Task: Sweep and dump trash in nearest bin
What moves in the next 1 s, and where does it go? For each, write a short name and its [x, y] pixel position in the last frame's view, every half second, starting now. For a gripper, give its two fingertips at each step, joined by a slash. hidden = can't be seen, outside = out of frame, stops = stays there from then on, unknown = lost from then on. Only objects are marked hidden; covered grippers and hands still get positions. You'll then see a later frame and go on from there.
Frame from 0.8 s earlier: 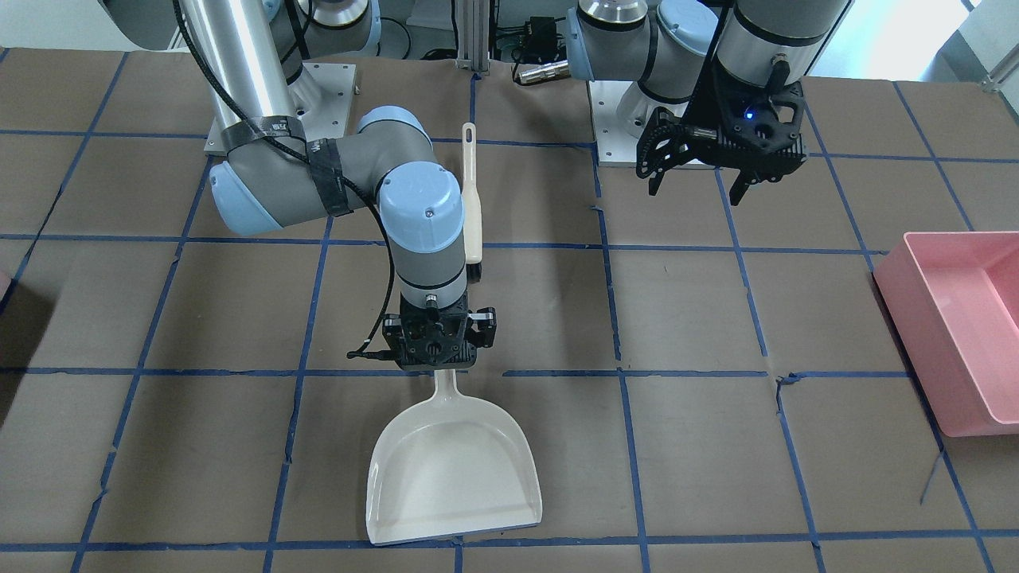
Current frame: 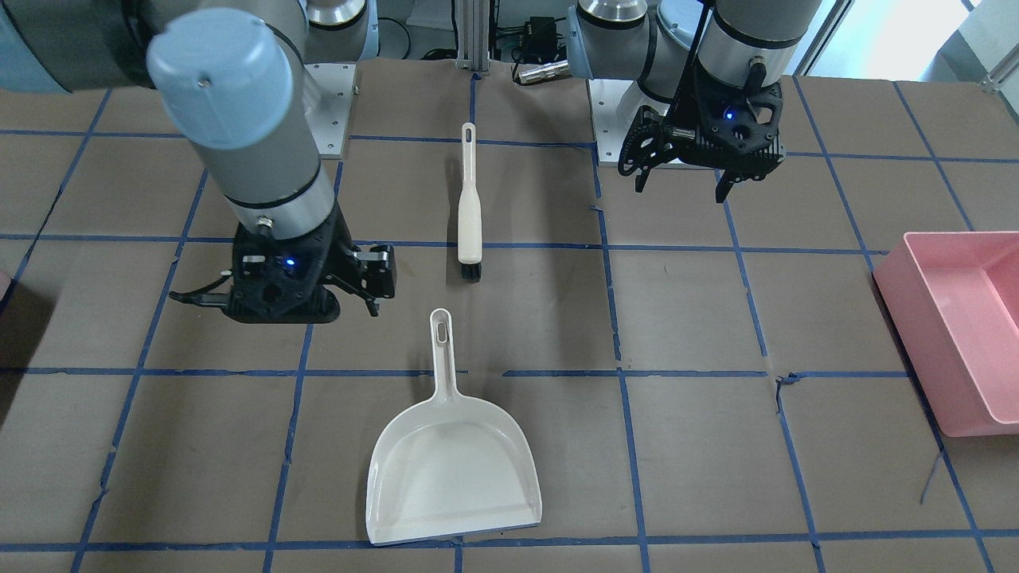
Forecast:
robot's left gripper: [715, 196]/[642, 187] [715, 179]/[642, 170] [718, 153]/[644, 144]
robot's right gripper: [377, 311]/[316, 312] [326, 267]/[265, 268] [323, 261]/[261, 261]

